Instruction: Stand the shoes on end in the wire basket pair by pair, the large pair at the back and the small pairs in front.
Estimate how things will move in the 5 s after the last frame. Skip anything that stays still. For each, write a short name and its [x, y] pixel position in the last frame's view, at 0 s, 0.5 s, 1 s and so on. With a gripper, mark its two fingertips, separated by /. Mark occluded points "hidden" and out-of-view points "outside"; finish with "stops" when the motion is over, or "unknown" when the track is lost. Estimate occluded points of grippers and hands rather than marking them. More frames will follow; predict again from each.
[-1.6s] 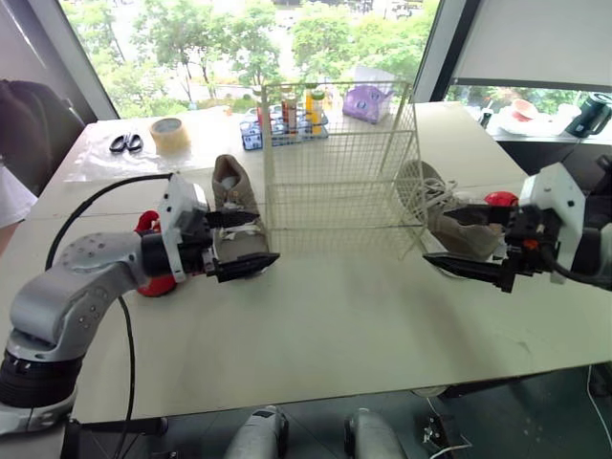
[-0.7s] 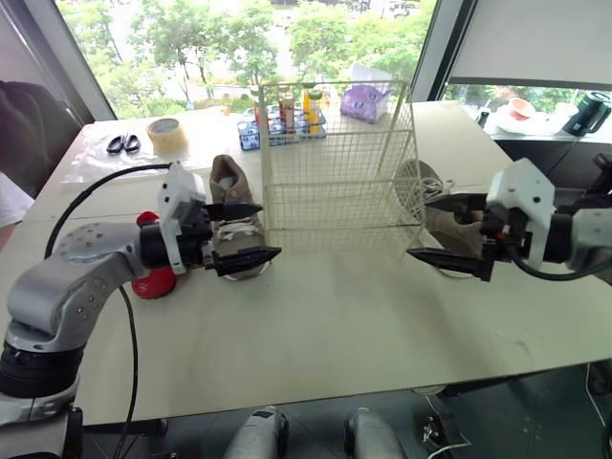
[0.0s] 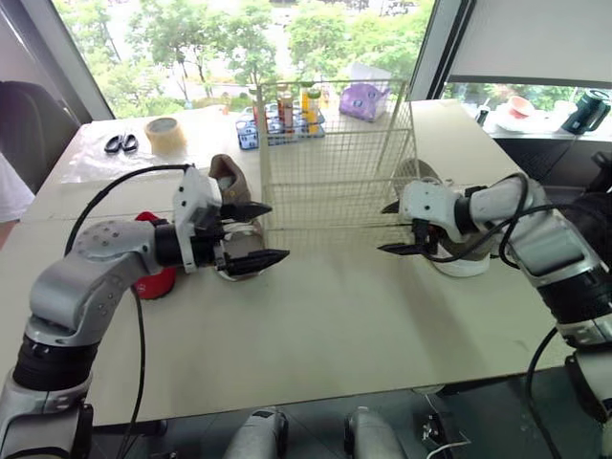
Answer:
white wire basket: [338, 168] [329, 169] [320, 169] [318, 170] [318, 171] [327, 173] [327, 173] [327, 173] stops
large grey-brown sneaker: [443, 217] [438, 216] [434, 214] [433, 214] [433, 214] [444, 217] [444, 217] [443, 214] [444, 173] [443, 69] [361, 120]
left gripper: [272, 208]/[290, 252] [274, 206]/[292, 251] [277, 204]/[295, 249] [278, 204]/[297, 249] [280, 204]/[298, 249] [281, 196]/[298, 243] [289, 198]/[306, 244] [289, 188]/[311, 231] [292, 180]/[317, 219] [281, 156]/[305, 190] [246, 142]/[272, 171]
right gripper: [381, 211]/[377, 248] [378, 216]/[374, 241] [375, 220]/[371, 234] [373, 205]/[372, 232] [370, 185]/[374, 231] [500, 156]/[460, 188] [488, 214]/[456, 240] [478, 215]/[454, 228] [486, 178]/[473, 185] [515, 66]/[500, 78] [439, 110]/[434, 131]

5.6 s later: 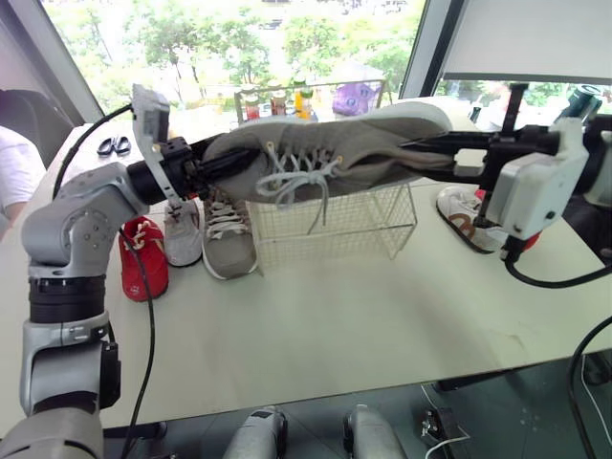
large grey-brown sneaker: [327, 156] [346, 129] [365, 105] [363, 85] [348, 81] [337, 81] [354, 55] [373, 34] [349, 65] [318, 105] [307, 113]
small white shoe with brown logo: [473, 219] [476, 221] [475, 221] [473, 220] [471, 219] [471, 219] [470, 218] [470, 217] [470, 217] [468, 216] [462, 214]
left gripper: [239, 137]/[260, 151] [251, 141]/[268, 142] [264, 137]/[276, 134] [267, 131]/[274, 124] [262, 129]/[267, 121] [262, 137]/[269, 129] [259, 161]/[274, 162] [258, 185]/[281, 195] [258, 182]/[282, 193] [257, 177]/[283, 189] [259, 177]/[285, 191]
right gripper: [399, 145]/[399, 164] [471, 43]/[427, 130] [478, 121]/[456, 124] [420, 100]/[405, 96] [404, 64]/[391, 60] [390, 44]/[378, 39] [405, 21]/[393, 19] [417, 2]/[405, 6] [385, 8]/[369, 36] [385, 6]/[358, 53] [360, 36]/[325, 80]

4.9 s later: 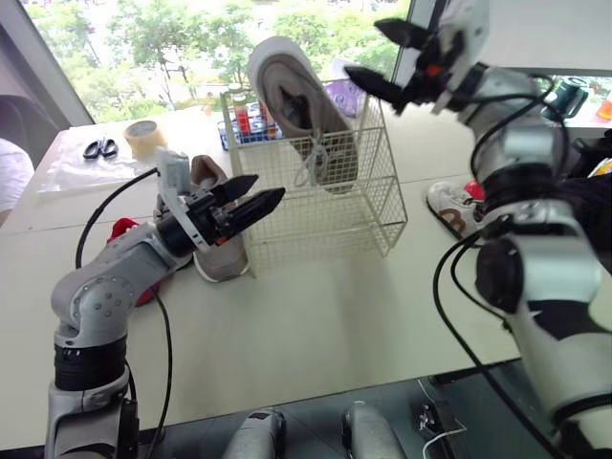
white wire basket: [312, 170] [310, 170] [311, 170] [314, 171] [317, 171] [317, 172] [317, 173] [317, 173] [322, 172] [326, 172] [330, 171]
large grey-brown sneaker: [308, 113] [305, 112] [304, 110] [321, 99] [349, 96] [351, 109] [356, 110] [356, 110] [361, 109] [367, 108] [371, 107]
large grey-brown sneaker: [218, 220] [217, 220] [218, 220] [220, 219] [221, 219] [221, 219] [221, 219] [221, 219] [225, 217] [230, 174] [236, 105]
small white shoe with brown logo: [462, 214] hidden [462, 213] [465, 214] [465, 215] [465, 215] [465, 215] [465, 215] [470, 217] [474, 219] [477, 220]
small white shoe with brown logo: [172, 230] [171, 230] [172, 230] [174, 229] [175, 229] [175, 229] [175, 229] [175, 229] [179, 227] [184, 224] [188, 221]
left gripper: [259, 176]/[285, 189] [259, 183]/[286, 198] [260, 188]/[287, 204] [265, 188]/[293, 204] [269, 187]/[295, 204] [254, 178]/[284, 193] [222, 165]/[250, 178] [199, 169]/[209, 178] [206, 189]/[215, 199] outside outside
right gripper: [374, 23]/[343, 68] [321, 57]/[287, 101] [305, 55]/[287, 97] [321, 61]/[307, 90] [347, 71]/[334, 93] [383, 84]/[360, 101] [424, 73]/[384, 99] [408, 59]/[366, 111] [399, 58]/[359, 117] [394, 68]/[356, 126] [391, 83]/[354, 138]

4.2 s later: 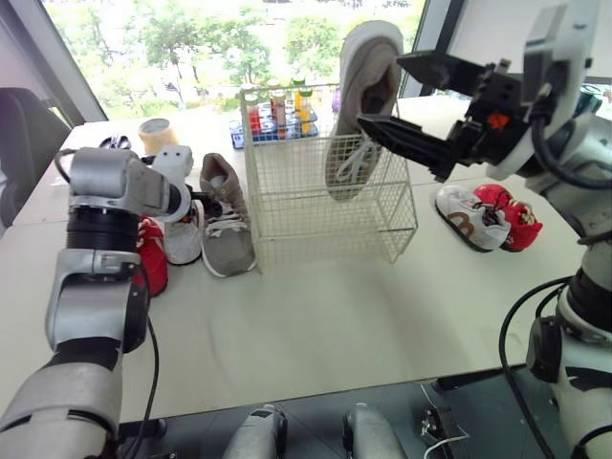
white wire basket: [324, 172] [328, 171] [331, 170] [335, 169] [329, 168] [333, 169] [336, 170] stops
large grey-brown sneaker: [364, 109] [369, 108] [373, 106] [378, 105] [370, 104] [374, 106] [378, 108] [378, 109] [374, 112] stops
large grey-brown sneaker: [227, 216] [232, 147] [238, 77] [244, 8] [277, 28] [283, 60] [288, 91] [289, 114] stops
small white shoe with brown logo: [182, 226] [186, 223] [189, 220] [193, 217] [184, 218] [188, 217] [192, 217] stops
left gripper: [211, 198]/[222, 209] outside outside outside [239, 11]/[258, 10] [252, 55]/[272, 57] [254, 97]/[284, 109] [253, 126]/[295, 150] [294, 186]/[324, 218] [329, 232]/[350, 272] [338, 222]/[357, 264]
right gripper: [396, 59]/[357, 119] [393, 74]/[355, 131] [389, 89]/[353, 143] [386, 104]/[351, 156] [398, 112]/[355, 160] [402, 114]/[357, 162] [405, 133]/[366, 181] [421, 164]/[389, 211] [479, 200]/[447, 230] [522, 228]/[490, 244] [505, 222]/[476, 240]

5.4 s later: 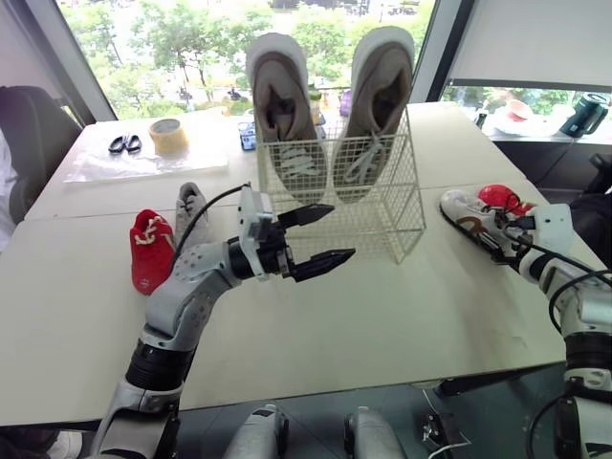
large grey-brown sneaker: [374, 114] [368, 112] [364, 110] [366, 109] [368, 109] [369, 109] [368, 109] [367, 108] stops
large grey-brown sneaker: [287, 119] [281, 117] [277, 116] [278, 114] [278, 114] [279, 114] [278, 114] [276, 114] stops
small white shoe with brown logo: [477, 222] [470, 218] [468, 158] [426, 102] [348, 157] [327, 174] [328, 163] [330, 146] [323, 139] [333, 144] [356, 152]
left gripper: [335, 208]/[356, 251] [327, 202]/[349, 244] [310, 186]/[331, 225] [289, 165]/[304, 195] [279, 158]/[293, 182] [273, 161]/[289, 177] [275, 160]/[290, 169] [279, 152]/[292, 156] [282, 150]/[293, 154] [281, 158]/[294, 167] [277, 170]/[294, 186]
right gripper: [496, 218]/[473, 233] [493, 218]/[475, 230] [503, 166]/[488, 179] [481, 107]/[466, 126] [402, 144]/[393, 163] [392, 126]/[373, 178] [392, 109]/[367, 162] [371, 115]/[355, 130] [352, 109]/[341, 113] [358, 109]/[350, 120] [380, 117]/[375, 136]

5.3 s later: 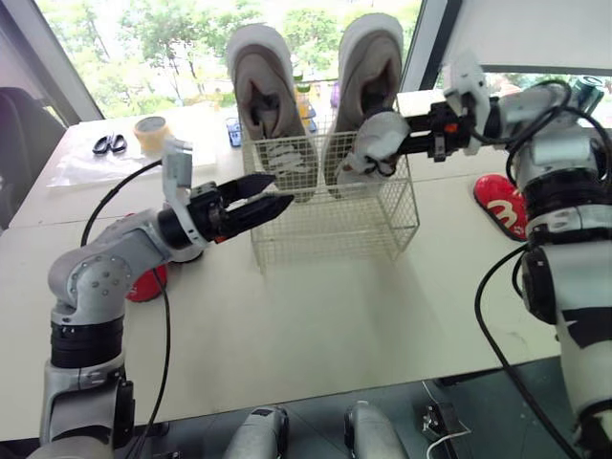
white wire basket: [324, 171] [324, 171] [324, 171] [325, 171] [326, 170] [327, 169] [330, 168] [336, 169] [340, 170] stops
large grey-brown sneaker: [363, 104] [361, 104] [361, 104] [363, 104] [365, 103] [367, 102] [370, 102] [375, 104] [379, 106] [379, 108] [377, 112]
large grey-brown sneaker: [273, 113] [271, 113] [271, 113] [272, 112] [274, 111] [275, 110] [279, 109] [285, 110] [290, 111] [290, 114] [289, 118]
small white shoe with brown logo: [370, 157] [362, 174] [359, 176] [360, 175] [361, 175] [363, 174] [351, 164] [320, 140] [297, 126] [302, 151] [305, 172]
small white shoe with brown logo: [183, 225] [182, 225] [182, 225] [182, 223] [183, 222] [189, 118] [212, 67] [258, 97] [297, 126] [302, 151] [305, 172]
left gripper: [275, 177]/[294, 197] [275, 175]/[295, 197] [232, 166]/[260, 186] [208, 182]/[229, 196] [184, 197]/[199, 205] [172, 89]/[186, 95] [186, 42]/[200, 47] [241, 86]/[254, 94] [286, 126]/[300, 136] [297, 148]/[310, 157] [269, 164]/[302, 178]
right gripper: [394, 122]/[390, 146] [376, 134]/[368, 167] [415, 99]/[403, 153] [384, 110]/[374, 172] [353, 122]/[346, 191] [368, 128]/[355, 191] [381, 140]/[364, 197] [390, 161]/[371, 213] [397, 179]/[378, 226] stops

